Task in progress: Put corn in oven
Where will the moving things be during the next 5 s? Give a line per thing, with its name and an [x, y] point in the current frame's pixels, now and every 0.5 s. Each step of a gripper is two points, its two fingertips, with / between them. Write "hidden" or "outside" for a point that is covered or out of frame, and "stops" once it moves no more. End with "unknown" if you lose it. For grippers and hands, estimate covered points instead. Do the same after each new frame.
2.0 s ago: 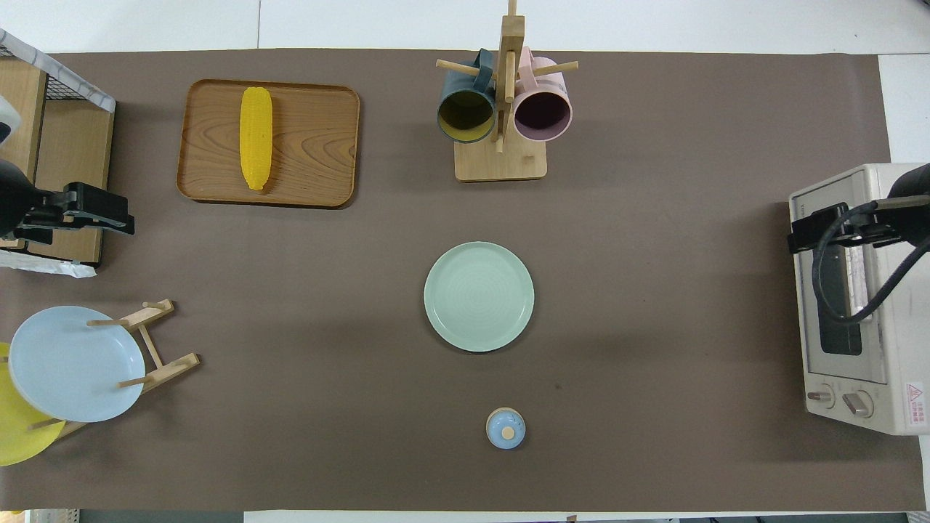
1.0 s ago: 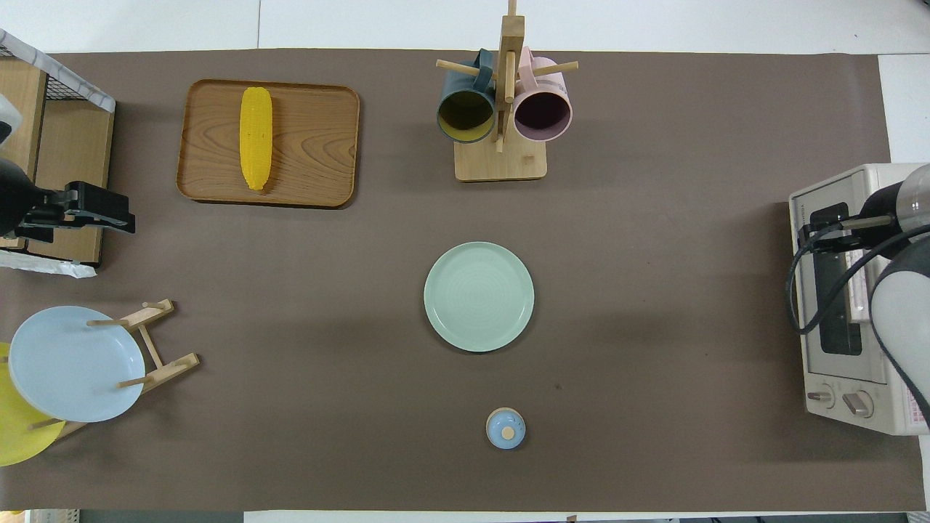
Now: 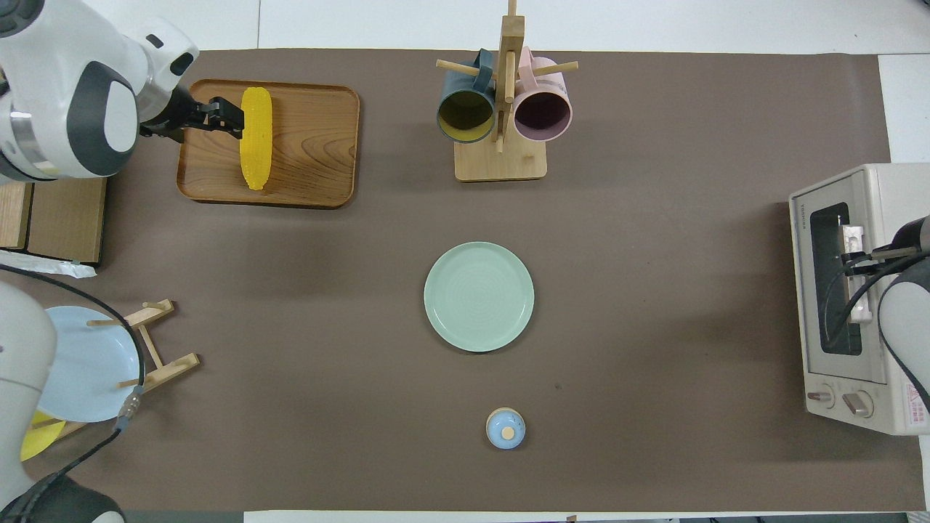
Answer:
yellow corn cob: [256, 138] [256, 138] [258, 137] [308, 174] [428, 270] [471, 293] stops
toaster oven door with glass window: [838, 276] [838, 276] [826, 275] [801, 276] [767, 281] [754, 284] stops
robot's left gripper: [238, 131]/[185, 136] [267, 126]/[218, 128] [274, 129]/[247, 131] [303, 126]/[273, 135] [448, 249]/[415, 257] [488, 273]/[457, 279] [492, 274]/[463, 280] [478, 256]/[427, 268] [312, 180]/[254, 199] [158, 187]/[87, 199] [127, 220]/[48, 227]
robot's right gripper: [861, 267]/[860, 267] [852, 270]/[851, 270] [821, 269]/[820, 269] [754, 260]/[753, 260] [713, 256]/[712, 256] [696, 259]/[695, 259] [714, 235]/[714, 235] [787, 265]/[787, 265] [832, 278]/[809, 282] [852, 271]/[782, 282] [861, 265]/[787, 271]

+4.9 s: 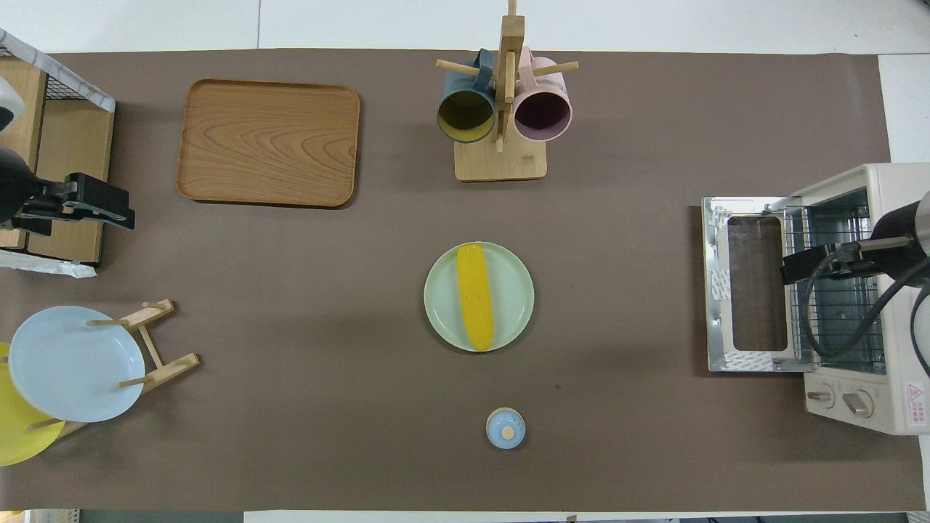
yellow corn cob: [474, 296] [475, 296] [477, 296] [478, 296] [478, 296] [478, 296] [478, 296] [478, 296] [479, 301] [485, 322] [576, 276]
light green plate: [478, 296] [478, 296] [478, 296] [478, 296] [478, 296] [478, 296] [478, 296] [478, 296] [479, 299] [484, 313] [567, 275]
robot's left gripper: [125, 218]/[47, 226] [127, 224]/[49, 232] [99, 233]/[18, 243] [97, 234]/[17, 244] [100, 234]/[19, 243] [94, 235]/[12, 245] stops
robot's right gripper: [863, 267]/[789, 274] [847, 253]/[775, 259] [852, 248]/[779, 253] [770, 258]/[732, 261] [689, 281]/[688, 281] [686, 286]/[686, 286] [583, 296]/[579, 296] [461, 305]/[425, 301] [440, 306]/[405, 302] [435, 307]/[432, 307] [501, 277]/[500, 277]

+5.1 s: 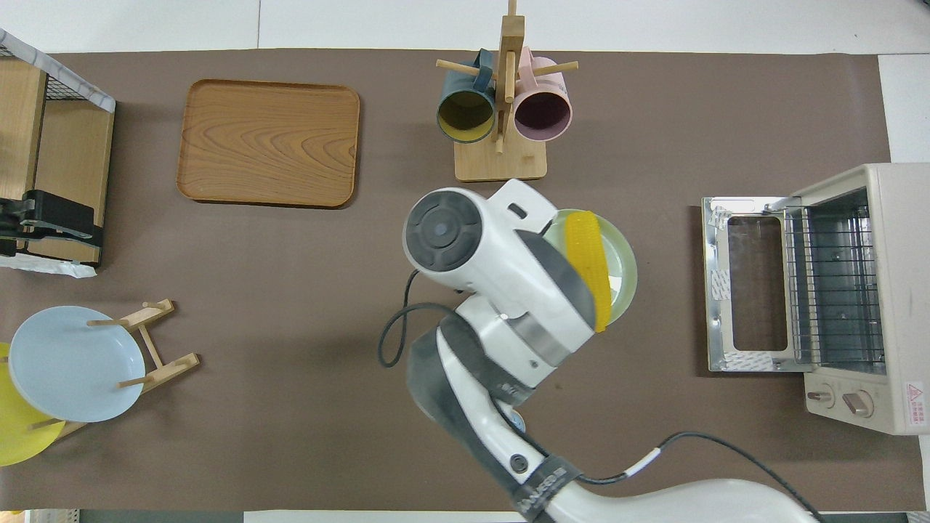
yellow corn cob: [587, 270] hidden hidden hidden hidden [808, 279] [808, 280] hidden [838, 289] stops
light green plate: [577, 270] hidden hidden hidden [818, 270] [819, 274] [821, 276] [828, 279] stops
robot's right gripper: [518, 270]/[517, 270] [679, 261]/[678, 261] [751, 266]/[750, 266] [770, 274]/[768, 274] [779, 286]/[777, 286] [789, 285]/[763, 289] [737, 271]/[725, 273] [680, 278]/[680, 278] [686, 284]/[685, 284] [699, 283]/[699, 283] [716, 278]/[715, 278]

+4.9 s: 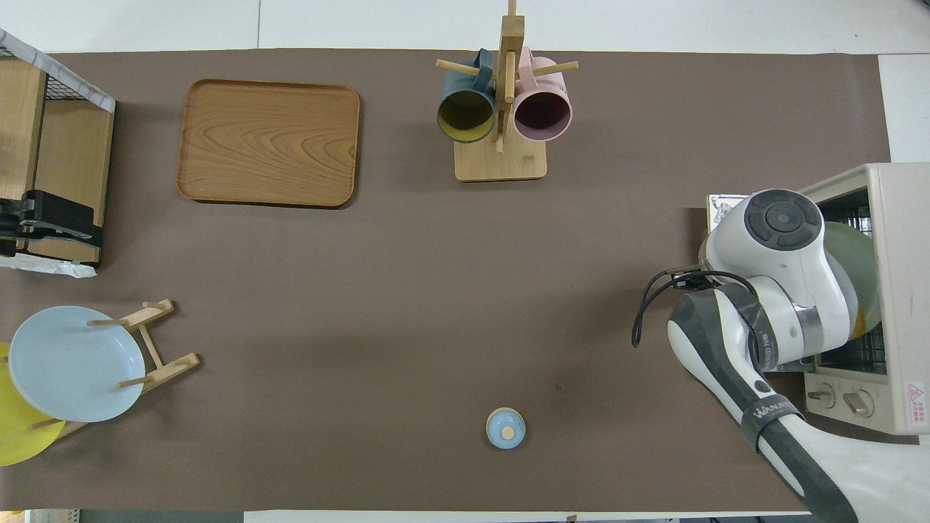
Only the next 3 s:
light green plate: [834, 279] hidden hidden hidden [869, 282] stops
toaster oven door with glass window: [756, 283] [773, 279] [803, 276] [823, 275] [837, 276] stops
robot's right gripper: [705, 282]/[705, 282] [752, 269]/[751, 269] [815, 266]/[814, 266] [840, 270]/[840, 270] [834, 269]/[827, 271] [859, 245]/[799, 258] [861, 244]/[788, 253]

